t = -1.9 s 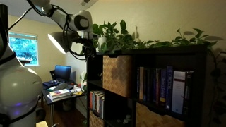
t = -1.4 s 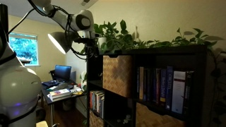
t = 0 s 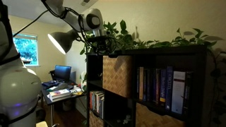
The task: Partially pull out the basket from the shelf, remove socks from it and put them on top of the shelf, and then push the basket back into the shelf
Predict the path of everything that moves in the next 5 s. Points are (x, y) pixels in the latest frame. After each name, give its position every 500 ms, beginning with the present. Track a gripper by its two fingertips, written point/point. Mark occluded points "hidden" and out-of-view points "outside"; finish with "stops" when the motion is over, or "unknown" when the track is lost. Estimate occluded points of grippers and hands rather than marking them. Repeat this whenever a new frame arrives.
gripper: (109, 57)/(100, 58) (109, 57)/(100, 59) (112, 56)/(103, 59) (112, 56)/(103, 59) (113, 55)/(105, 59) (113, 57)/(105, 61) (113, 58)/(105, 63) (113, 61)/(105, 65) (113, 60)/(105, 64) (112, 58)/(103, 62) (110, 58)/(102, 61)

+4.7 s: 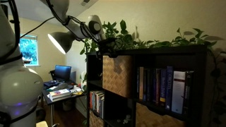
gripper: (111, 58)/(103, 62) (109, 58)/(100, 61) (107, 58)/(97, 60) (106, 58)/(97, 60) (108, 57)/(98, 60) (112, 54)/(102, 57) (117, 54)/(107, 57) (120, 55)/(112, 57) (120, 59)/(112, 60) (117, 60)/(113, 61) (115, 59)/(114, 60)

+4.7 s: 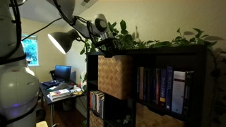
black sock: hidden hidden (116, 49) (120, 46) (127, 41) (134, 39) (138, 43) (140, 46) stops
gripper: (116, 60)/(114, 60) (114, 58)/(113, 58) (113, 49)/(112, 50) (122, 41)/(120, 42) (129, 34)/(128, 35) (134, 35)/(133, 36) (138, 40)/(137, 41) (140, 46)/(138, 46) (137, 42)/(133, 44) (130, 38)/(122, 42) (123, 40)/(115, 44)

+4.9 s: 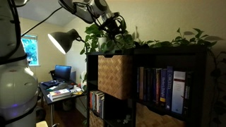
gripper: (125, 39)/(117, 43) (118, 46)/(110, 49) (115, 55)/(107, 57) (116, 59)/(108, 60) (116, 59)/(108, 60) (120, 59)/(112, 60) (122, 64)/(115, 64) (120, 65)/(115, 66) (115, 61)/(114, 61) (112, 56)/(112, 56) (111, 51)/(111, 51)

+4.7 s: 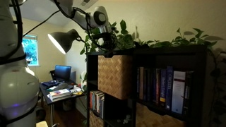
black sock: hidden hidden (118, 46) (120, 44) (124, 39) (129, 35) (134, 30) (137, 39) (136, 44) (133, 47) (131, 48)
gripper: (112, 54)/(111, 54) (112, 48)/(111, 48) (117, 42)/(116, 42) (123, 35)/(123, 36) (128, 30)/(127, 31) (133, 24)/(133, 25) (137, 19)/(136, 19) (140, 32)/(140, 33) (137, 39)/(136, 40) (134, 48)/(133, 48) (132, 47)/(128, 49)

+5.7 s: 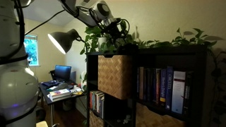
black sock: (131, 48) (126, 52) (125, 52) (125, 52) (125, 52) (125, 52) (124, 53) (124, 53) (124, 53) (125, 51) (127, 47)
black sock: (126, 48) (120, 52) (119, 53) (119, 53) (119, 53) (119, 53) (119, 53) (119, 53) (119, 53) (120, 51) (122, 46)
gripper: (126, 43)/(117, 48) (124, 44)/(115, 48) (123, 44)/(114, 48) (123, 45)/(114, 49) (126, 49)/(117, 53) (128, 54)/(119, 57) (127, 57)/(120, 59) (125, 59)/(122, 60) (123, 57)/(122, 57) (120, 52)/(120, 52) (122, 42)/(121, 43)

